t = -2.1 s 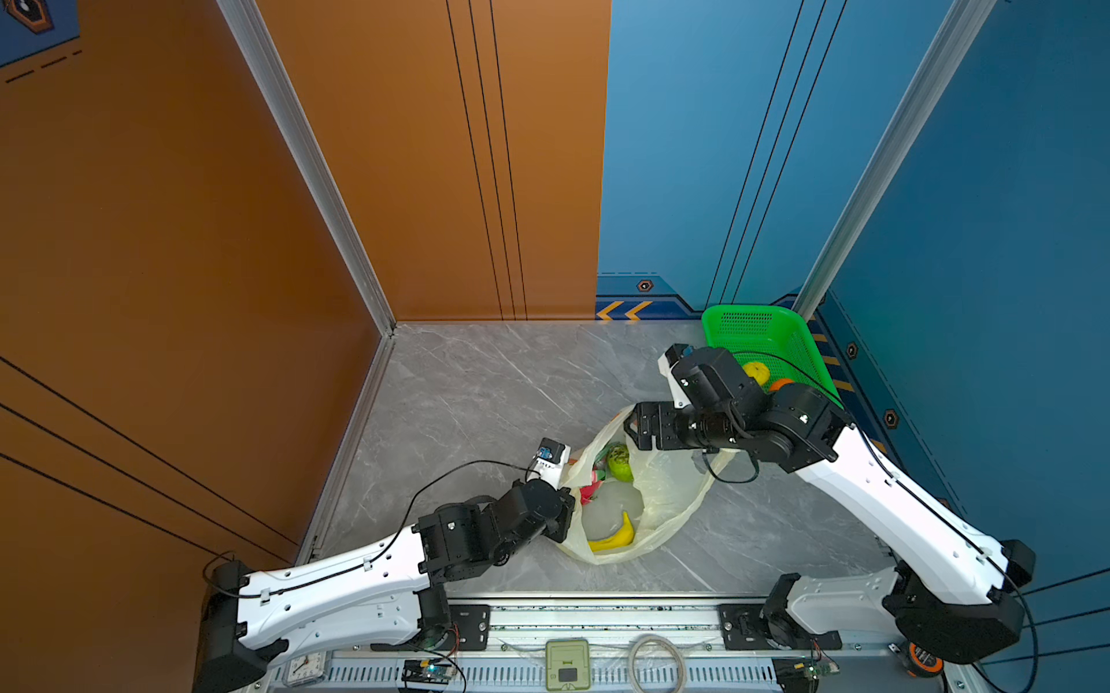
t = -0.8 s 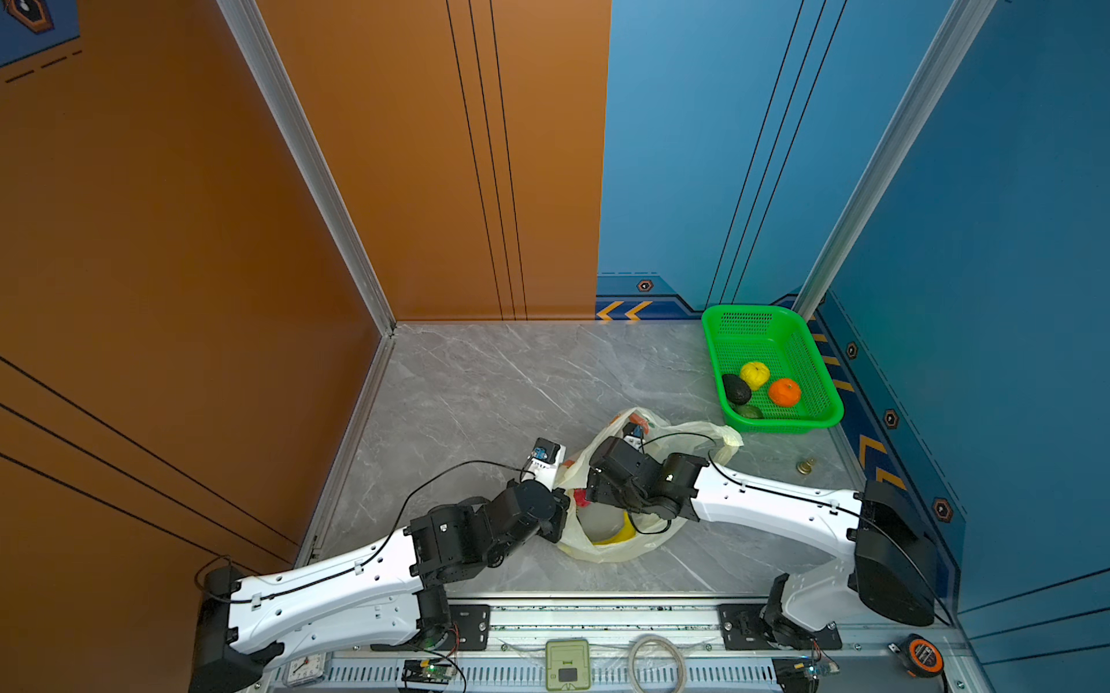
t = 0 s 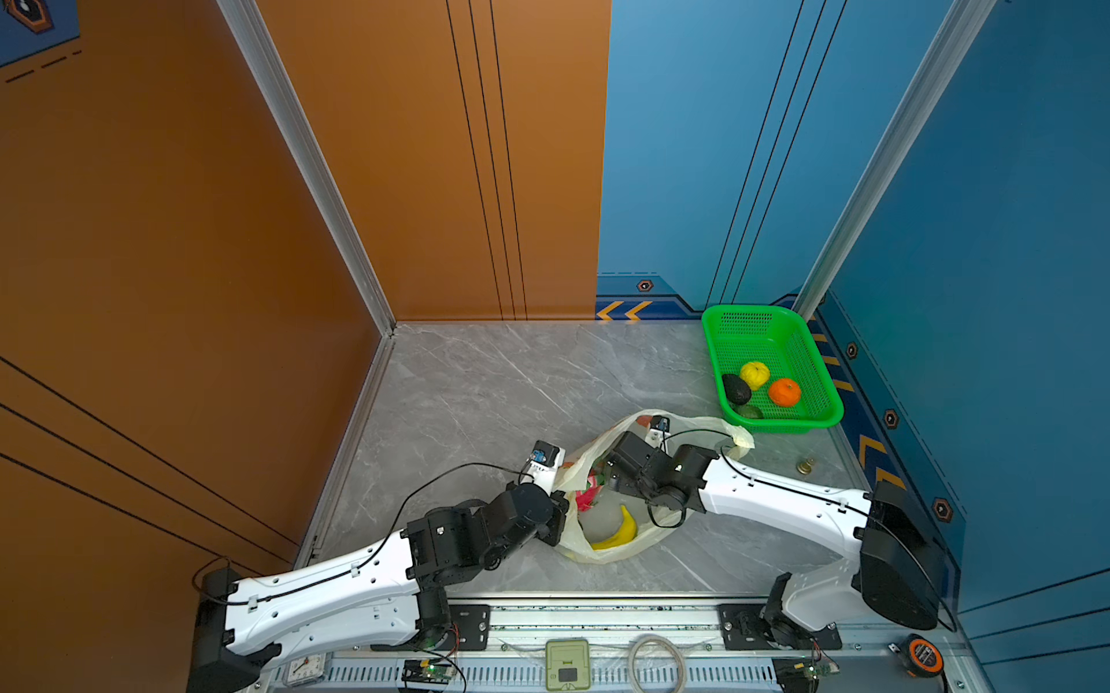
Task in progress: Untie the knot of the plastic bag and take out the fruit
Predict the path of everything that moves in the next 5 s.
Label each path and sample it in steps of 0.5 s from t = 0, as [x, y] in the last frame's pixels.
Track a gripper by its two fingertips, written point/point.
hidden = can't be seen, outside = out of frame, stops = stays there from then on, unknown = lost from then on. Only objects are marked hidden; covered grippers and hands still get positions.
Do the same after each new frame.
bumpy green custard apple: hidden hidden hidden hidden hidden [614, 468] [633, 456] [691, 410] [756, 374] [757, 365] [736, 358]
robot's right gripper: [619, 472]/[659, 483] [606, 459]/[645, 475] [608, 447]/[644, 463] [613, 442]/[637, 454] [610, 445]/[633, 456] [609, 464]/[633, 473] [624, 462]/[649, 468] [684, 404]/[707, 416] [776, 365]/[793, 384] [757, 357]/[772, 373] [731, 344]/[753, 363]

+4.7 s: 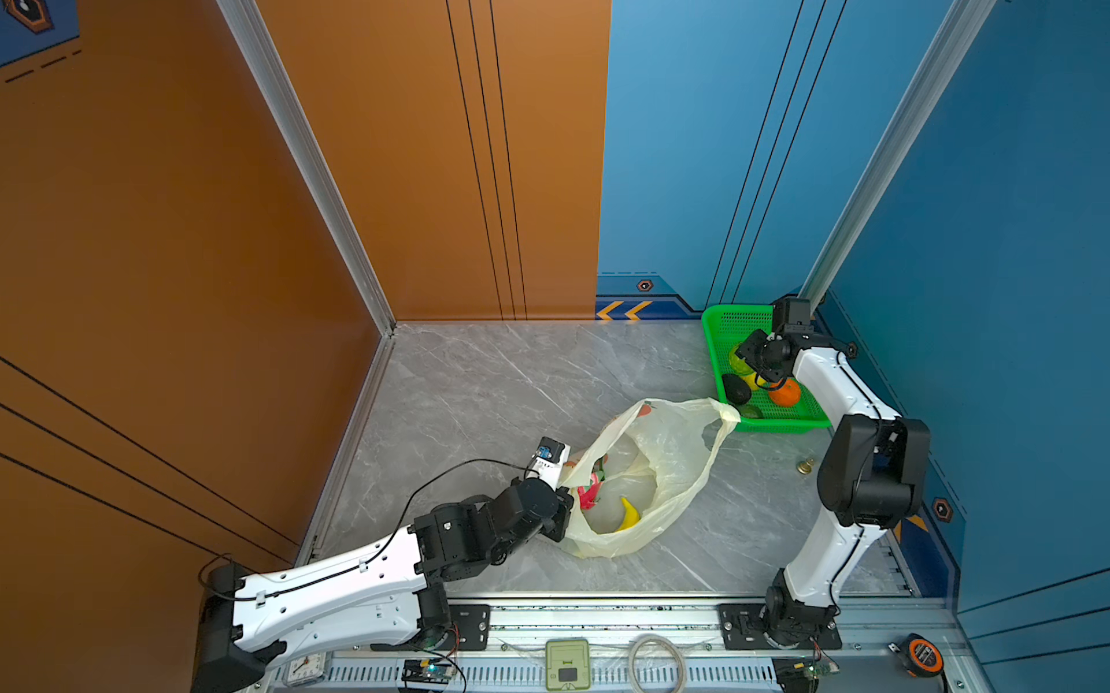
pale yellow plastic bag: [642, 476] [642, 477] [643, 479] [643, 480] [642, 480] [637, 485] [625, 505] [612, 512] stops
bumpy green custard apple: [744, 360] [734, 357] hidden hidden [763, 338] stops
yellow banana: [624, 518] [624, 518] [624, 518] [624, 518] [624, 518] [623, 521] [608, 536] [591, 543] stops
robot's left gripper: [568, 485]/[569, 485] [567, 484]/[568, 485] [565, 485]/[566, 485] [564, 485]/[565, 485] [564, 485]/[564, 485] [562, 486]/[563, 486] [558, 488]/[559, 488] [544, 504]/[544, 505] stops
robot's right gripper: [741, 350]/[757, 364] [730, 341]/[756, 362] [729, 331]/[767, 355] [658, 389]/[703, 393] [611, 502]/[654, 482] [591, 518]/[633, 494] [603, 578]/[642, 548] [585, 562]/[626, 536] [580, 576]/[616, 541] [590, 550]/[626, 522] [588, 559]/[621, 527]

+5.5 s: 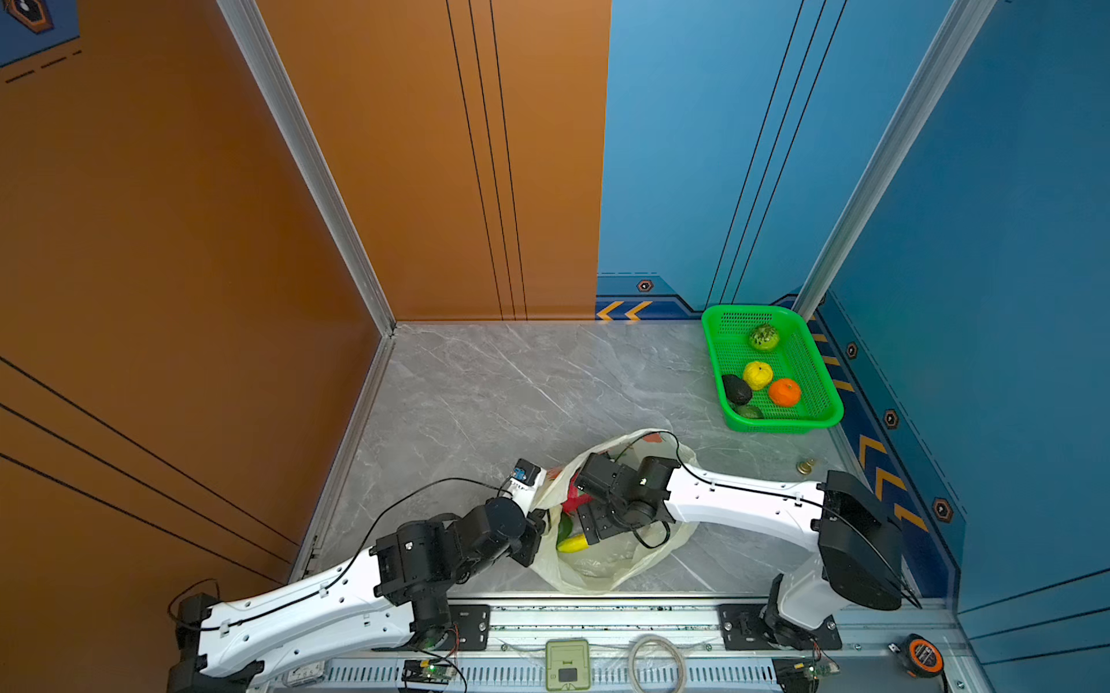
pale yellow plastic bag: [610, 511] [612, 512] [611, 509] [610, 502] [610, 501] [610, 501] [618, 498] stops
yellow banana: [586, 535] [588, 538] [597, 543] [603, 538] [609, 515] [624, 479] [694, 404] [749, 391] [773, 374] [768, 383] [768, 385]
robot's right gripper: [587, 529]/[629, 515] [588, 530]/[622, 529] [598, 526]/[620, 528] [602, 517]/[615, 518] [610, 497]/[624, 498] [621, 471]/[636, 471] [700, 391]/[714, 396] [777, 376]/[789, 384] [784, 360]/[795, 366] [771, 367]/[802, 378] [764, 351]/[803, 367]

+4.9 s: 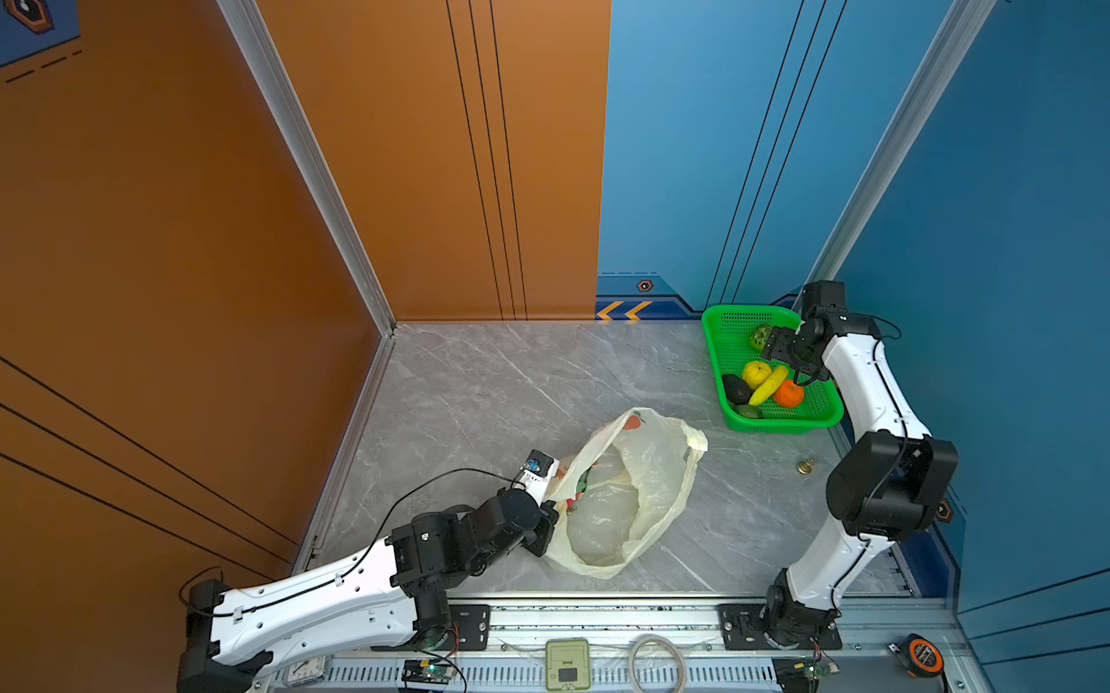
pale yellow plastic bag: [623, 492] [620, 493] [617, 493] [615, 495] [612, 497] [610, 499] [603, 504] [592, 508] [588, 504] [591, 504] [582, 507]
red dragon fruit: [565, 495] [565, 495] [565, 495] [565, 496] [565, 496] [565, 497] [561, 502] [554, 509] [547, 508] stops
robot's left gripper: [555, 499]/[556, 500] [552, 497]/[553, 498] [550, 499]/[551, 499] [550, 499]/[551, 499] [549, 499]/[550, 500] [544, 500]/[545, 500] [536, 497]/[537, 498] [515, 501]/[516, 502] stops
robot's right gripper: [769, 352]/[807, 367] [699, 374]/[743, 384] [622, 452]/[666, 438] [574, 509]/[614, 484] [560, 501]/[602, 472] [600, 524]/[637, 499] [564, 587]/[600, 556] [558, 536]/[595, 505] [548, 532]/[574, 489] [546, 523]/[564, 477] [540, 519]/[554, 479]

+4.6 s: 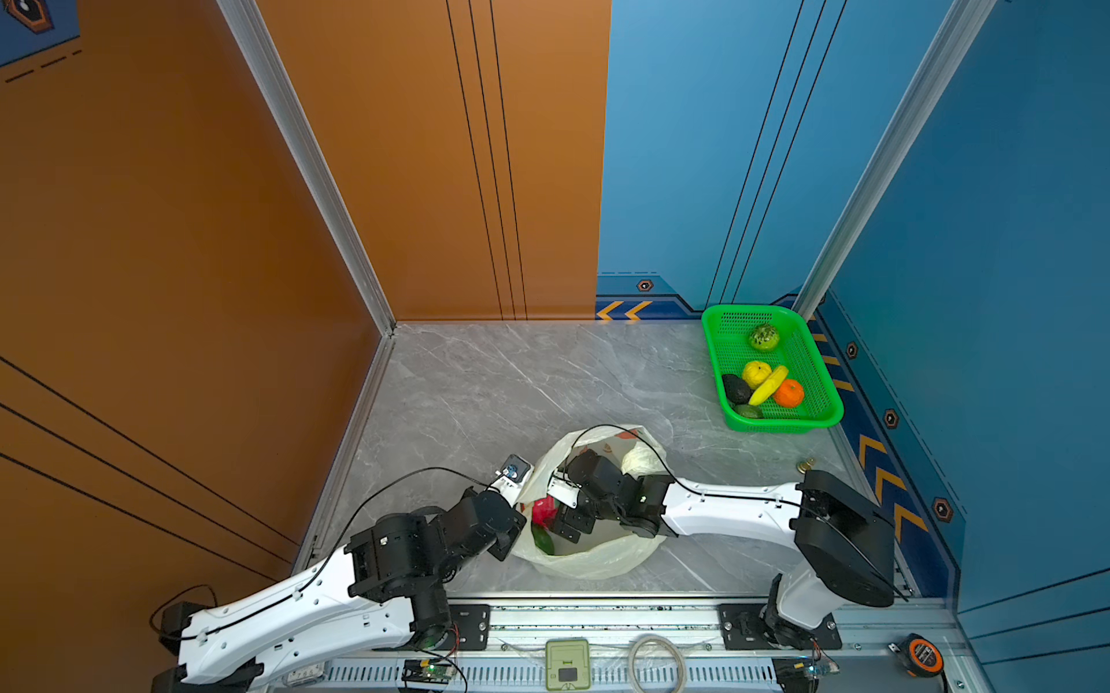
pale yellow plastic bag: [591, 504] [581, 508] [588, 508] [607, 502] [621, 502] [624, 497] [628, 492] [626, 487] [623, 482] [629, 473] [630, 476]
yellow banana: [768, 385] [768, 385] [768, 385] [768, 385] [768, 385] [768, 385] [768, 385] [768, 385] [768, 385] hidden [793, 371]
red dragon fruit: [546, 509] [543, 511] [551, 513] [567, 497] [583, 485] [586, 468] [590, 459] [602, 424] [594, 397] [648, 341] [667, 391]
green avocado: [541, 539] [531, 541] [537, 542] [553, 541] [562, 534] [565, 525] [565, 521] [571, 518] stops
robot's left gripper: [517, 499]/[518, 500] [516, 498]/[517, 499] [517, 497]/[518, 498] [527, 494]/[528, 495] [526, 487]/[527, 487] [525, 473]/[526, 474] [528, 466]/[529, 466] [529, 467]/[530, 467] [539, 462]/[540, 463] stops
robot's right gripper: [545, 522]/[563, 476] [540, 519]/[554, 479] [554, 526]/[570, 487] [571, 515]/[592, 476] [585, 510]/[609, 471] [585, 495]/[612, 459] [585, 484]/[614, 451] [594, 450]/[626, 424] [582, 419]/[615, 401] [629, 346]/[661, 345] [744, 302]/[768, 317]

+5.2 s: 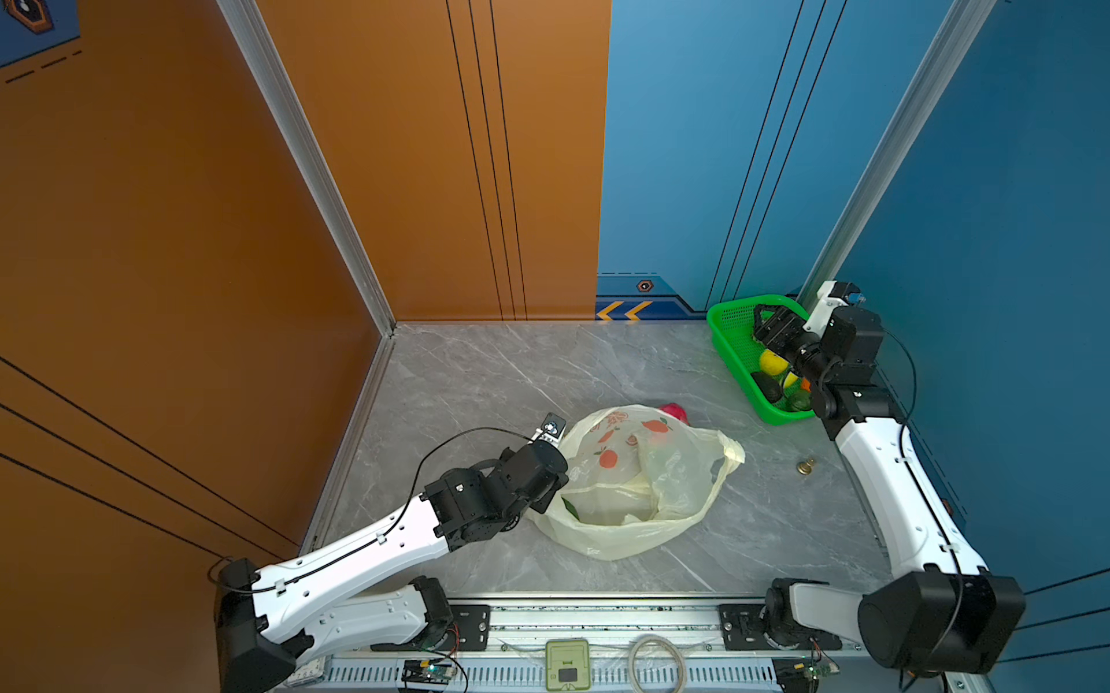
pale yellow plastic bag: [630, 480] [607, 496] [571, 492] [541, 473] [528, 473] [527, 474] [527, 475] [534, 473] [541, 471] stops
red dragon fruit: [666, 424] [611, 428] [609, 431] [609, 435] [609, 435] [630, 424] [652, 411] [741, 375] [762, 358] [763, 356] [760, 364]
green avocado: [567, 513] hidden [522, 495] [501, 484] [490, 482] [488, 482] [487, 483] [494, 483] [504, 485] hidden hidden
robot's left gripper: [542, 461]/[543, 461] [526, 458]/[527, 458] [479, 443]/[480, 443] [438, 447]/[439, 447] [422, 452]/[423, 452] [424, 452]/[425, 452] [438, 454]/[439, 454] [462, 447]/[464, 447] [487, 443]/[488, 443] [494, 440]/[495, 440] [495, 437]/[496, 437]
robot's right gripper: [757, 307]/[781, 324] [727, 338]/[757, 354] [694, 371]/[731, 384] [624, 408]/[662, 408] [590, 435]/[630, 432] [588, 433]/[624, 430] [629, 409]/[667, 410] [724, 367]/[766, 372] [743, 342]/[783, 342] [740, 347]/[781, 341] [746, 345]/[791, 344]

